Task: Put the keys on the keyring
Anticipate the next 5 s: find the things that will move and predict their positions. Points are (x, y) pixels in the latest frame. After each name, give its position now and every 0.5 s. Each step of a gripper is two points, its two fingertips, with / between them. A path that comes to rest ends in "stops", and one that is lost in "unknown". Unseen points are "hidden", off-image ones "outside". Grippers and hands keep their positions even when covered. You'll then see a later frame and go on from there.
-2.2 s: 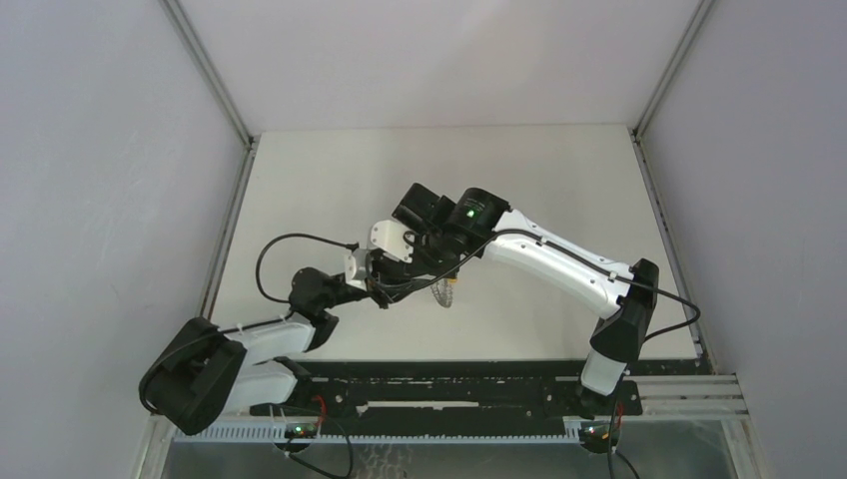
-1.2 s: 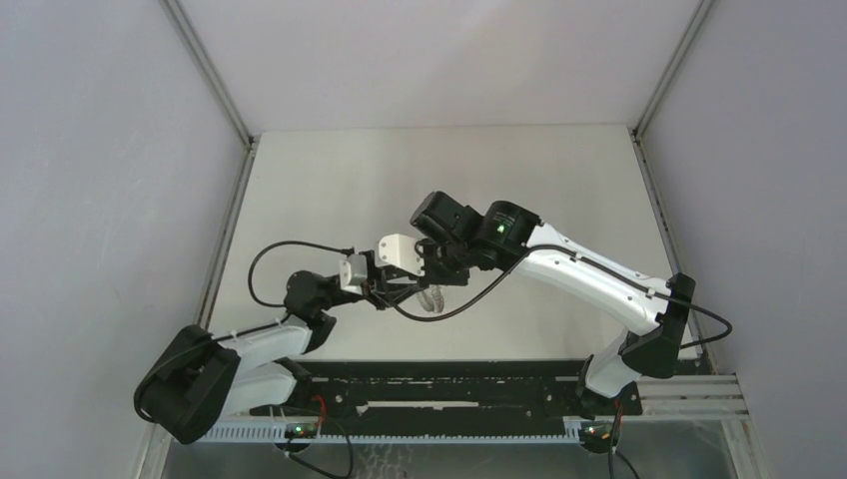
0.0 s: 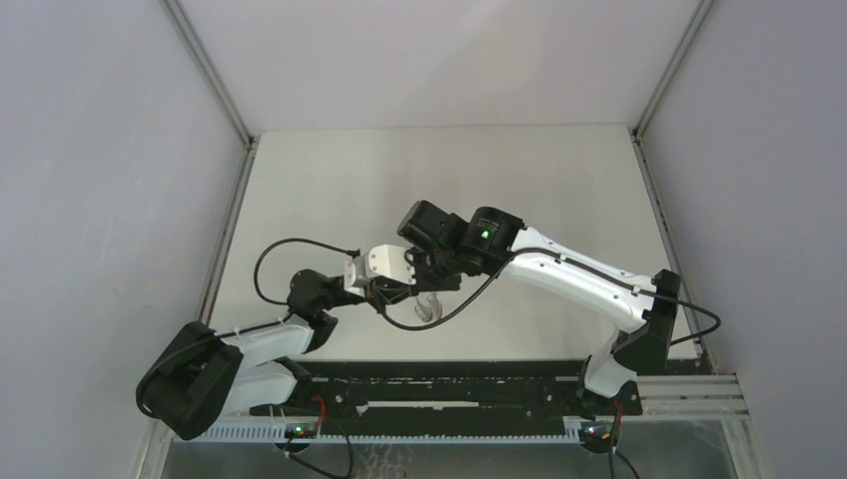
metal keyring with yellow grip: (426, 298) (422, 290) (419, 284) (420, 287) (420, 287) (420, 287) (423, 285) (425, 290) (422, 295) (422, 283) (422, 281)
robot's left gripper: (430, 284)/(430, 284) (425, 271)/(425, 271) (417, 274)/(417, 274) (417, 275)/(417, 275) (417, 277)/(417, 277) (418, 279)/(418, 279) (414, 267)/(419, 283) (414, 268)/(418, 283) (417, 274)/(420, 283) stops
robot's right gripper: (431, 283)/(431, 282) (446, 275)/(446, 263) (440, 276)/(442, 259) (425, 276)/(425, 264) (422, 281)/(421, 274) (420, 278)/(420, 277) (423, 272)/(423, 271) (423, 277)/(423, 276) stops

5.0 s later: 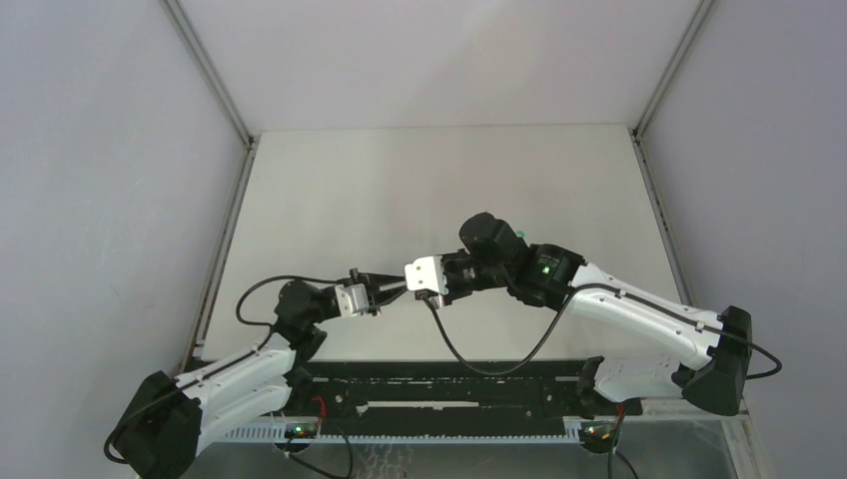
metal keyring with yellow grip: (422, 281) (421, 283) (411, 275) (400, 273) (393, 274) (391, 269) (393, 265) (392, 266) (391, 270) (392, 268) (401, 271)
robot's left gripper: (420, 276)/(421, 280) (420, 278)/(420, 278) (410, 265)/(410, 265) (397, 261)/(397, 261) (389, 254)/(389, 254) (388, 254)/(388, 254) (388, 254)/(388, 254) (388, 254)/(388, 254) (389, 254)/(389, 254) (389, 254)/(389, 254) (397, 259)/(397, 259)
robot's right gripper: (422, 281)/(422, 280) (422, 281)/(422, 280) (432, 261)/(436, 244) (447, 263)/(459, 250) (442, 275)/(450, 268) (439, 270)/(445, 264) (439, 265)/(442, 262) (439, 267)/(442, 264) (440, 269)/(443, 266) (443, 268)/(443, 268) (443, 257)/(443, 256)

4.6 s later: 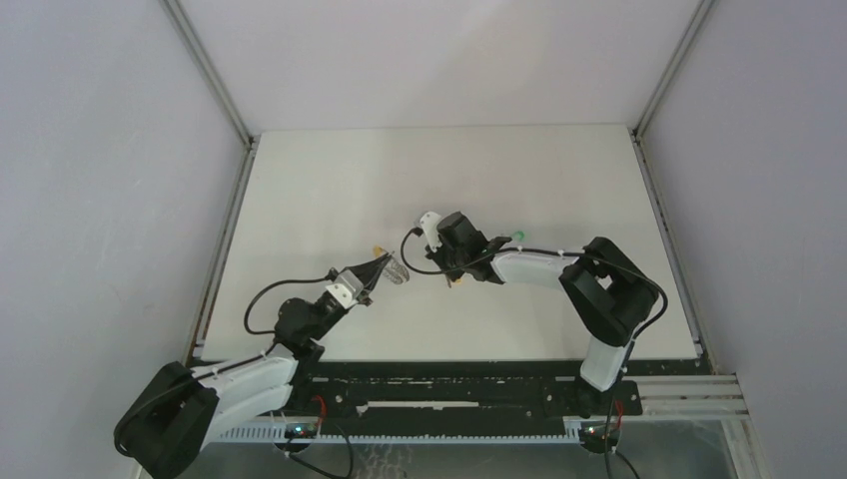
metal keyring with yellow grip: (393, 267) (403, 273) (413, 280) (415, 290) stops
robot's left gripper: (389, 254)/(389, 254) (400, 260)/(400, 260) (410, 267)/(410, 267) (414, 279)/(414, 279) stops
robot's right gripper: (443, 266)/(443, 266) (442, 257)/(442, 256) (433, 280)/(433, 279) (432, 274)/(432, 273) (426, 283)/(426, 282) (425, 283)/(425, 282) (425, 280)/(425, 279) stops

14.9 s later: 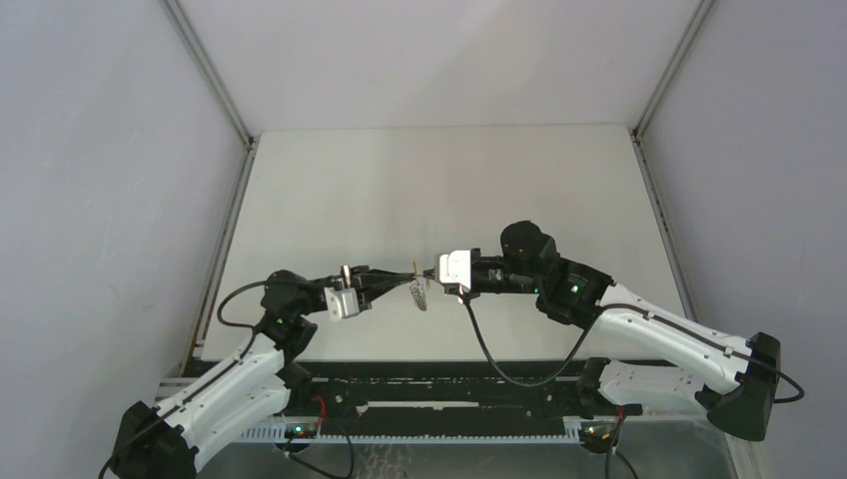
robot's right gripper: (423, 273)/(423, 272) (424, 273)/(424, 272) (423, 274)/(423, 273) (423, 275)/(423, 274) (421, 275)/(421, 274) (418, 277)/(418, 276) (417, 277)/(417, 276) (416, 278)/(415, 277) (415, 292)/(415, 291) (412, 286)/(412, 285) (411, 280)/(410, 279)

